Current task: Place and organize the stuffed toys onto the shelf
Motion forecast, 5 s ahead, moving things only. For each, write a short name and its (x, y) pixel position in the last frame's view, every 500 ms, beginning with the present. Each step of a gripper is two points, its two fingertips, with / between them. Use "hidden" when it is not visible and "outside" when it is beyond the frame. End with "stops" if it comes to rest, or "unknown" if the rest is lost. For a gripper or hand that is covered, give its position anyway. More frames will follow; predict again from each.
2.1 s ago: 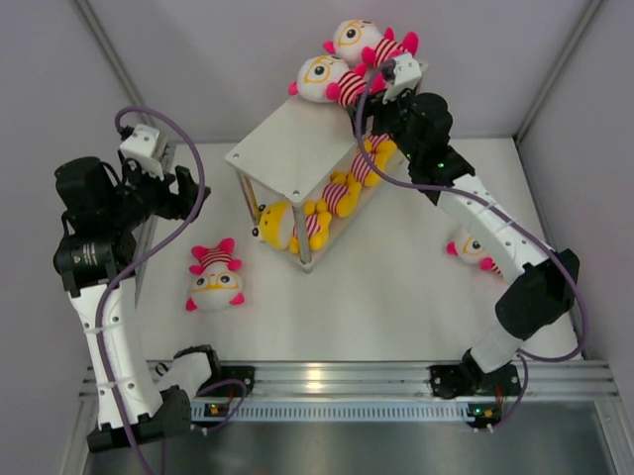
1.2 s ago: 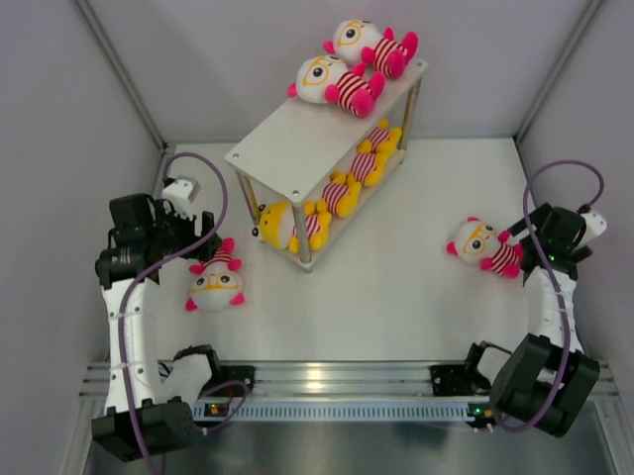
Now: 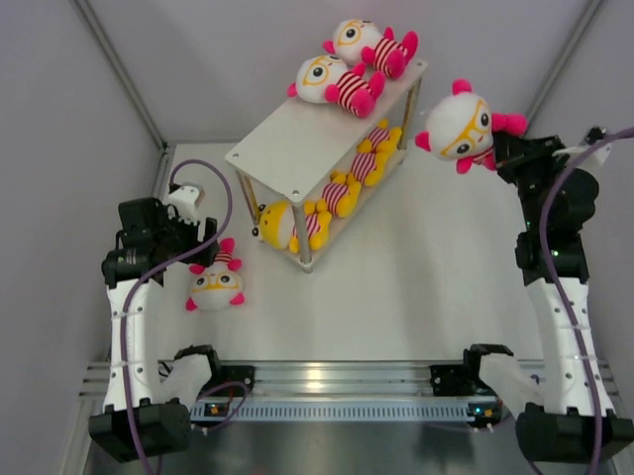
white and pink striped plush toy: (335, 84) (335, 84) (335, 84) (335, 84) (335, 84) (336, 83) (342, 79) (350, 72) stops
white and pink striped plush toy: (469, 129) (344, 112) (321, 121) (303, 125) (304, 124) (305, 122) (311, 113) (317, 106) stops
white and pink striped plush toy: (215, 278) (215, 278) (215, 278) (215, 278) (215, 278) (215, 278) (215, 278) (215, 278) (215, 278) (214, 278) (202, 245)
robot's left gripper: (189, 240)/(219, 249) (189, 245)/(218, 252) (189, 247)/(219, 255) (189, 248)/(218, 256) (188, 248)/(218, 256) (188, 248)/(217, 257) (188, 248)/(217, 257) (188, 248)/(217, 257) (188, 263)/(216, 271) (201, 281)/(226, 290) (207, 271)/(208, 271)
robot's right gripper: (501, 131)/(501, 132) (374, 109)/(374, 110) (346, 119)/(346, 120) (340, 113)/(349, 123) (320, 117)/(345, 127) (322, 145)/(355, 124) (322, 131)/(327, 128) (341, 114)/(343, 114) (326, 117)/(348, 113) (335, 117)/(368, 110) (334, 124)/(368, 112)

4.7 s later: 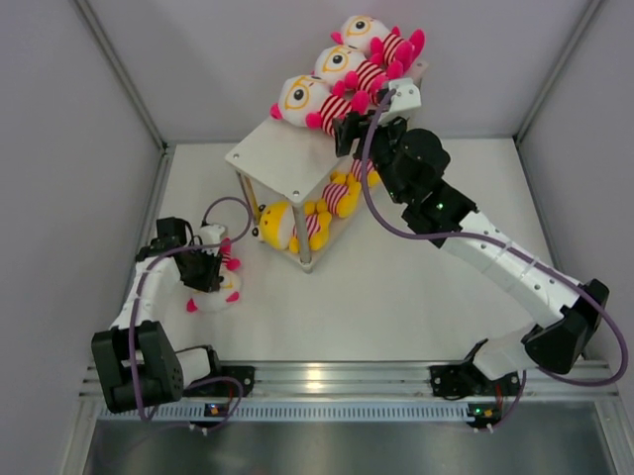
white and pink striped plush toy: (214, 278) (195, 228) (206, 220) (225, 223) (227, 222) (259, 188) (291, 124) (287, 138) (284, 152) (273, 151) (276, 146)
robot's left gripper: (212, 285)/(218, 287) (193, 246)/(194, 247) (203, 235)/(204, 237) (215, 242)/(216, 244) (216, 243)/(217, 245) (178, 229)/(207, 255) (154, 234)/(189, 253) (163, 234)/(197, 253) (188, 202)/(216, 221) (199, 175)/(225, 193) (210, 151)/(236, 165)
robot's right gripper: (336, 117)/(369, 110) (321, 133)/(353, 112) (277, 159)/(287, 116) (251, 208)/(253, 166) (235, 197)/(236, 188) (265, 165)/(266, 163) (337, 116)/(338, 116) (323, 147)/(329, 149) (306, 155)/(334, 159) (286, 160)/(312, 162) (285, 155)/(321, 158)

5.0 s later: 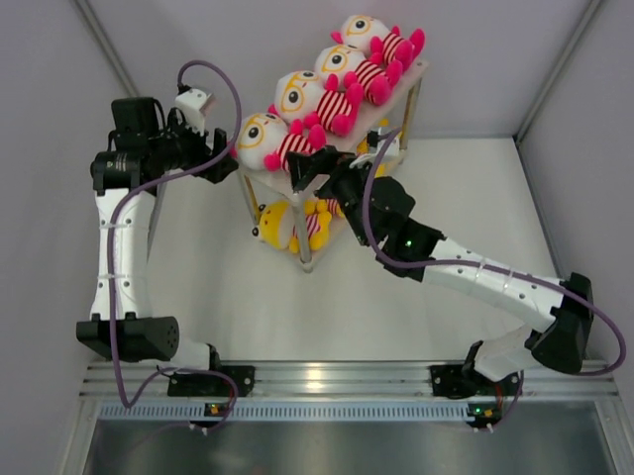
robot's left gripper: (210, 151)/(236, 164) (206, 149)/(234, 162) (189, 171)/(221, 185) (179, 212)/(213, 228) (176, 234)/(210, 247) (176, 236)/(209, 249) (176, 236)/(209, 249) (175, 237)/(209, 250) (175, 237)/(209, 251) (176, 252)/(209, 264) (181, 278)/(212, 288)
robot's right gripper: (290, 151)/(327, 154) (331, 143)/(367, 142) (310, 172)/(339, 151) (325, 173)/(338, 131) (321, 172)/(323, 150) (316, 155)/(316, 154) (320, 140)/(321, 140) (304, 155)/(309, 153) (299, 157)/(339, 140) (448, 139)/(486, 147) (477, 199)/(505, 218)

